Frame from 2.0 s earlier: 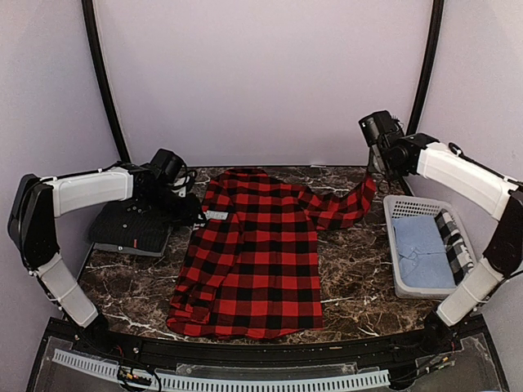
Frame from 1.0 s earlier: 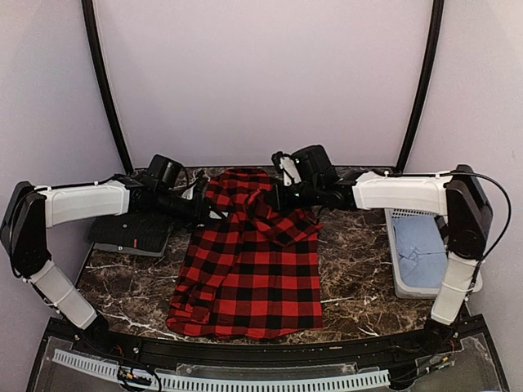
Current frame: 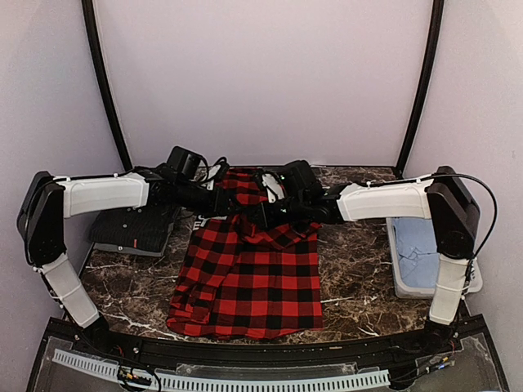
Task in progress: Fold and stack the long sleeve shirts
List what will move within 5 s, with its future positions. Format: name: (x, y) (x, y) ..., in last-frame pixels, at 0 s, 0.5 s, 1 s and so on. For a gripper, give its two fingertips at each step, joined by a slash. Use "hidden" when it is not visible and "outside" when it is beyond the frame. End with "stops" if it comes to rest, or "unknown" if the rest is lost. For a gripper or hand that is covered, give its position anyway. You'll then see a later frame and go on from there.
red and black plaid shirt: (248, 256) (248, 256) (248, 256) (249, 256) (249, 254) (250, 251) (250, 251) (250, 253) (252, 254) (260, 250) (267, 247)
left gripper: (243, 207)/(237, 215) (244, 210)/(239, 217) (243, 207)/(240, 212) (239, 195)/(238, 198) (234, 167)/(234, 170) (238, 155)/(238, 158) (244, 154)/(244, 158) (241, 172)/(240, 176) (233, 192)/(231, 196) (240, 180)/(238, 183) (247, 168)/(246, 171)
right gripper: (246, 212)/(247, 216) (246, 213)/(247, 218) (258, 212)/(260, 219) (280, 212)/(282, 222) (309, 230)/(309, 238) (316, 225)/(318, 233) (318, 226)/(320, 232) (311, 225)/(313, 230) (305, 218)/(307, 222) (314, 222)/(316, 226) (326, 231)/(328, 235)

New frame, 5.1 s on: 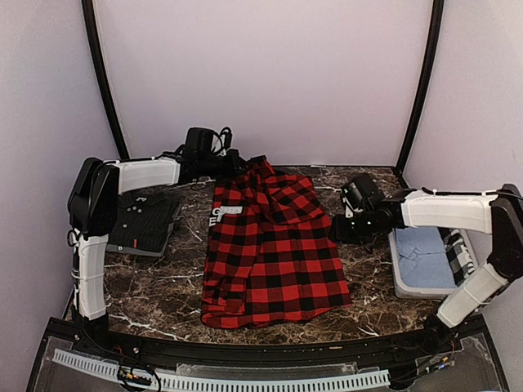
red and black plaid shirt: (269, 247) (269, 247) (269, 247) (267, 246) (261, 244) (255, 242) (251, 240) stops
left gripper: (249, 164)/(248, 167) (251, 165)/(250, 168) (251, 163)/(251, 167) (246, 159)/(245, 162) (229, 148)/(229, 151) (213, 137)/(213, 141) (198, 129)/(199, 133) (193, 116)/(194, 119) (190, 109)/(190, 112) (192, 105)/(193, 108) (194, 109)/(195, 112)
right gripper: (329, 234)/(331, 238) (338, 274)/(340, 282) (335, 287)/(338, 293) (327, 295)/(331, 300) (312, 295)/(316, 299) (297, 295)/(300, 298) (282, 295)/(285, 298) (277, 295)/(280, 297) (276, 296)/(280, 298) (275, 300)/(279, 303) (270, 298)/(277, 303)

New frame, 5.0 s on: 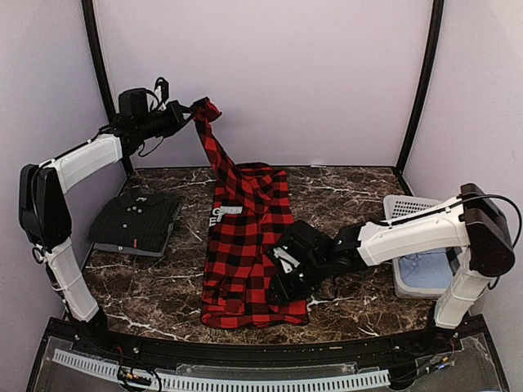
red and black plaid shirt: (250, 236) (251, 239) (251, 239) (251, 239) (252, 241) (254, 245) stops
left gripper: (195, 109)/(195, 113) (195, 119)/(195, 123) (195, 120)/(195, 123) (195, 121)/(196, 124) (210, 128)/(211, 132) (241, 158)/(240, 163) (259, 213)/(257, 217) (256, 222)/(248, 228) (222, 204)/(214, 216) stops
right gripper: (270, 298)/(277, 303) (290, 305)/(298, 311) (298, 318)/(305, 324) (304, 318)/(311, 324) (306, 297)/(311, 305) (303, 260)/(307, 270) (304, 249)/(308, 257) (295, 247)/(299, 255) (281, 255)/(286, 263) (280, 265)/(287, 271) (279, 267)/(286, 272)

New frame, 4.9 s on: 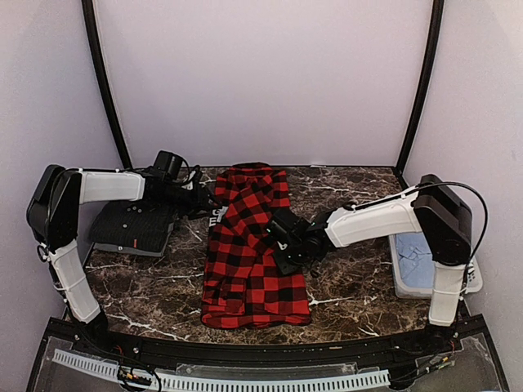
left gripper: (222, 203)/(214, 216) (221, 208)/(213, 218) (222, 211)/(216, 219) (224, 212)/(218, 221) (238, 209)/(232, 217) (259, 202)/(254, 209) (257, 197)/(252, 204) (256, 201)/(250, 209) (257, 214)/(250, 221) (255, 213)/(249, 220) (230, 238)/(225, 246)
right gripper: (279, 267)/(286, 273) (278, 265)/(282, 269) (278, 280)/(282, 283) (275, 287)/(281, 291) (276, 270)/(283, 278) (283, 238)/(287, 248) (286, 237)/(289, 246) (289, 228)/(295, 239) (295, 220)/(305, 233) (301, 220)/(312, 234) (300, 241)/(308, 250)

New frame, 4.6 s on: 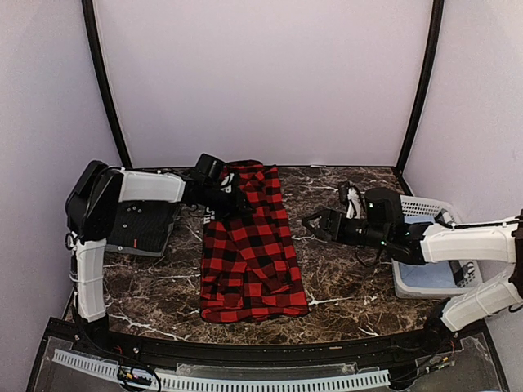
left gripper: (254, 209)/(248, 216) (220, 249)/(215, 257) (216, 277)/(212, 285) (213, 279)/(207, 287) (204, 283)/(198, 292) (205, 287)/(200, 295) (210, 289)/(205, 295) (209, 291)/(207, 295) (205, 296)/(203, 301) (208, 301)/(203, 308) (210, 303)/(205, 309)
right gripper: (302, 220)/(313, 234) (299, 249)/(306, 257) (296, 265)/(302, 272) (296, 272)/(303, 279) (300, 279)/(306, 286) (291, 280)/(298, 287) (291, 282)/(295, 287) (291, 287)/(294, 290) (290, 291)/(293, 294) stops

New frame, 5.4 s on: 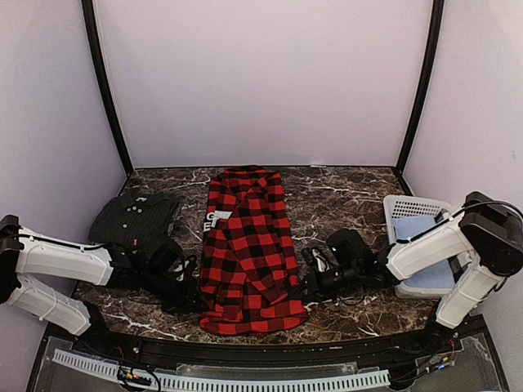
red and black plaid shirt: (249, 253) (249, 242) (247, 227) (247, 222) stops
left gripper: (208, 305)/(206, 308) (213, 278)/(211, 281) (215, 252)/(214, 255) (215, 239)/(213, 242) (214, 237)/(212, 241) (214, 225)/(207, 240) (208, 212)/(200, 226) (212, 220)/(204, 230) stops
right gripper: (290, 293)/(293, 296) (284, 271)/(286, 274) (276, 246)/(278, 250) (276, 236)/(278, 239) (278, 233)/(280, 236) (276, 225)/(287, 238) (284, 217)/(292, 229) (277, 227)/(284, 234) (281, 227)/(286, 235) (265, 219)/(269, 227) (256, 214)/(259, 221)

